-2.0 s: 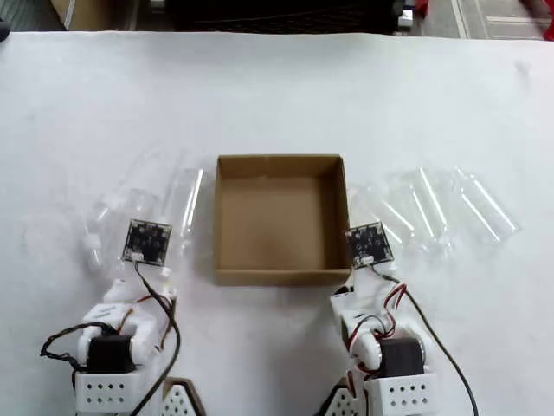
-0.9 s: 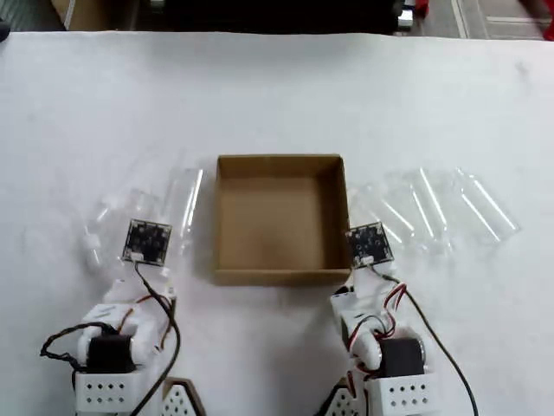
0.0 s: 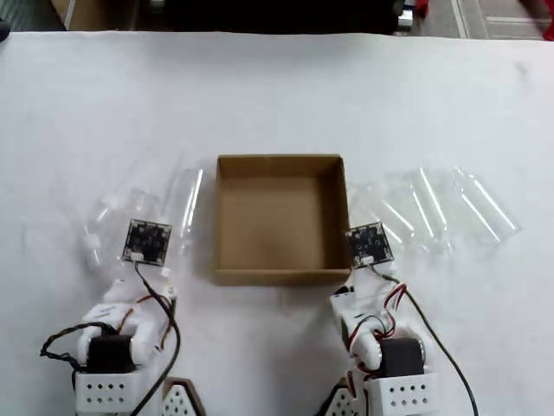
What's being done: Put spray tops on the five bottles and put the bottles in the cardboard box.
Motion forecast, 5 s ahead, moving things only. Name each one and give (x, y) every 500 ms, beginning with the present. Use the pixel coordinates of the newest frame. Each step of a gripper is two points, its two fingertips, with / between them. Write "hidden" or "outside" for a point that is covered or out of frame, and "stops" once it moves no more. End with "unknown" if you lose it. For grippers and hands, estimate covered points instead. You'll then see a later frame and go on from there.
left gripper: (145, 256)/(151, 257) (145, 256)/(151, 257) (145, 256)/(151, 257) (145, 256)/(151, 257) (145, 256)/(151, 257) (145, 256)/(151, 257) (152, 256)/(158, 257) (149, 241)/(155, 242) (142, 222)/(149, 223) (141, 196)/(147, 197) (139, 171)/(146, 172)

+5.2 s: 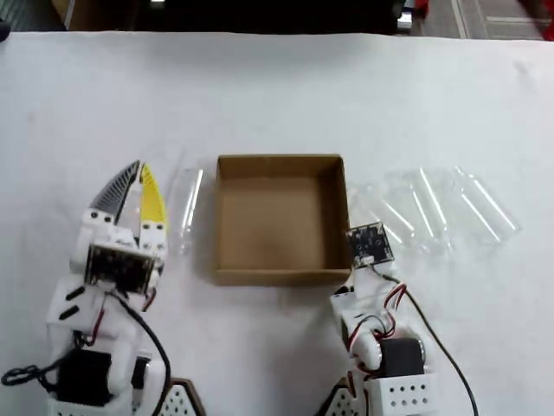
left gripper: (138, 160)/(145, 162) (146, 203)/(153, 207) (119, 237)/(124, 243) (104, 260)/(109, 266) (103, 275)/(110, 281) (103, 279)/(118, 289) (101, 279)/(128, 293) (99, 279)/(138, 298) (98, 272)/(134, 290) (98, 270)/(132, 287) (100, 271)/(130, 287)

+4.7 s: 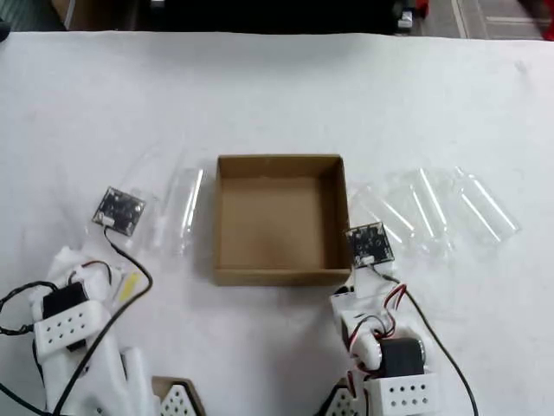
clear plastic bottle: (132, 229) (132, 229) (132, 229) (137, 205) (178, 183) (227, 155) (270, 192) (252, 186) (228, 165) (209, 159) (193, 153)
left gripper: (98, 270)/(132, 287) (102, 273)/(128, 286) (106, 276)/(124, 286) (98, 252)/(111, 261) (134, 220)/(146, 231) (190, 204)/(205, 212) (215, 216)/(224, 230) (204, 214)/(215, 227) (191, 207)/(206, 216) (179, 202)/(195, 208) (170, 198)/(186, 202)
right gripper: (357, 262)/(364, 260) (357, 262)/(364, 260) (357, 262)/(364, 260) (357, 262)/(364, 260) (357, 262)/(364, 260) (357, 262)/(364, 260) (381, 232)/(388, 231) (398, 185)/(405, 185) (356, 192)/(363, 190) (347, 178)/(353, 175) (339, 169)/(345, 166)

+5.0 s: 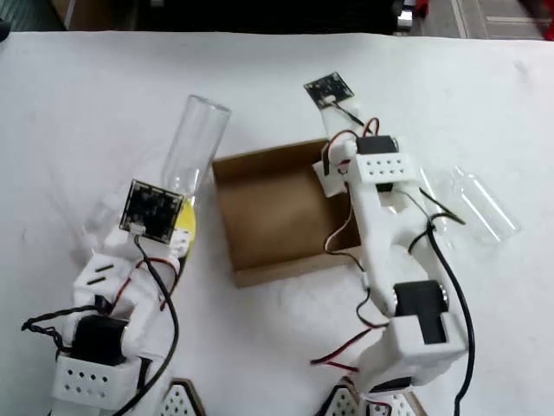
cardboard box: (287, 212) (283, 215) (288, 215) (289, 219) (291, 228) (292, 232) stops
right gripper: (339, 169)/(345, 166) (340, 187)/(346, 185) (348, 220)/(354, 219) (348, 249)/(354, 248) (346, 270)/(353, 268) (346, 276)/(352, 274) (346, 274)/(352, 272) (350, 255)/(356, 253) (371, 199)/(377, 197) (368, 186)/(374, 184) (368, 184)/(374, 183)

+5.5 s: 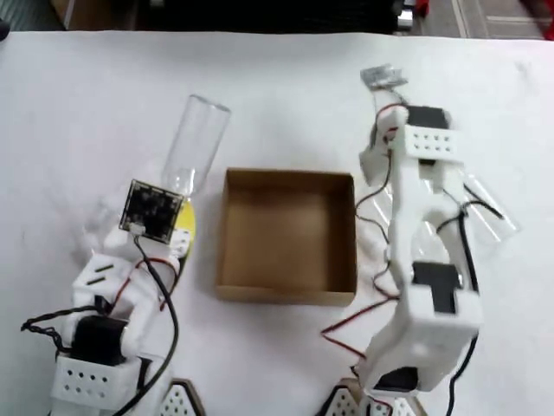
clear plastic bottle: (193, 153) (249, 176) (258, 183) (258, 183) (257, 183) (257, 184) (255, 186) (255, 188) (246, 185) (247, 188) (248, 192)
left gripper: (170, 198)/(186, 202) (206, 208)/(219, 218) (211, 211)/(223, 223) (212, 211)/(223, 223) (212, 212)/(223, 224) (212, 212)/(223, 224) (210, 216)/(222, 228) stops
right gripper: (369, 182)/(375, 181) (385, 150)/(393, 147) (333, 158)/(349, 151) (314, 163)/(334, 154) (295, 168)/(320, 157) (280, 175)/(308, 162) (287, 180)/(313, 169) (284, 178)/(310, 166) (271, 186)/(293, 174) (272, 184)/(293, 174) (274, 181)/(293, 173)

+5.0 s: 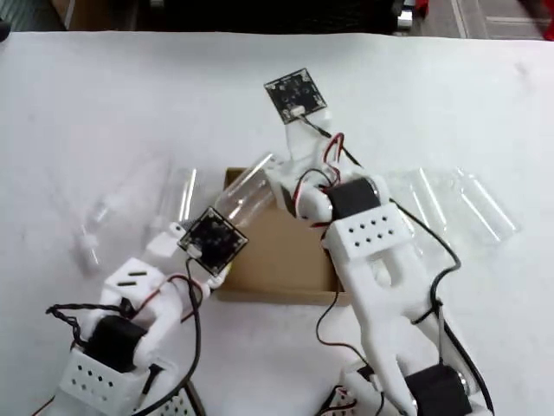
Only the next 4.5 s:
clear plastic bottle: (248, 192) (246, 197) (244, 202) (249, 203) stops
left gripper: (210, 219)/(222, 231) (209, 218)/(217, 226) (207, 217)/(212, 222) (176, 201)/(181, 203) (144, 190)/(156, 189) (116, 183)/(138, 180) (111, 182)/(135, 179) stops
right gripper: (274, 181)/(293, 173) (280, 189)/(299, 181) (286, 196)/(306, 188) (295, 187)/(318, 179) (280, 183)/(304, 172) (247, 186)/(271, 170) (239, 191)/(261, 175) (238, 193)/(258, 178) (240, 190)/(257, 177) (244, 188)/(258, 177)

